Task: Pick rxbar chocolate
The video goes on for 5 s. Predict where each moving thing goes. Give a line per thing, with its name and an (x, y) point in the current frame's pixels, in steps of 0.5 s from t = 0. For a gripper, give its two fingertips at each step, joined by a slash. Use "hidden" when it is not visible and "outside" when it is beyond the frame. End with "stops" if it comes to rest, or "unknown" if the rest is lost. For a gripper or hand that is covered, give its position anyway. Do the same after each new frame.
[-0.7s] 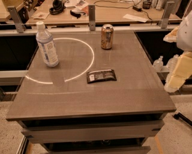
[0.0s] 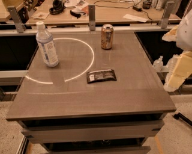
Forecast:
robot gripper: (163, 38)/(168, 89) (155, 41)/(164, 89) (148, 46)/(157, 90) (142, 51)/(148, 91) (133, 53)/(139, 92) (124, 54)/(133, 92) (120, 54)/(130, 91) (111, 55)/(121, 90) (105, 55)/(114, 89) (100, 58)/(108, 87) (98, 65)/(103, 84)

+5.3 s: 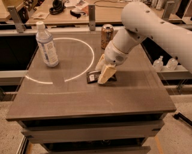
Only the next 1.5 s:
black chocolate RXBAR: (101, 76) (99, 72) (96, 67) (95, 63)
robot gripper: (97, 69)/(100, 82) (94, 65)/(98, 77) (91, 60)/(95, 72) (89, 56)/(93, 68)

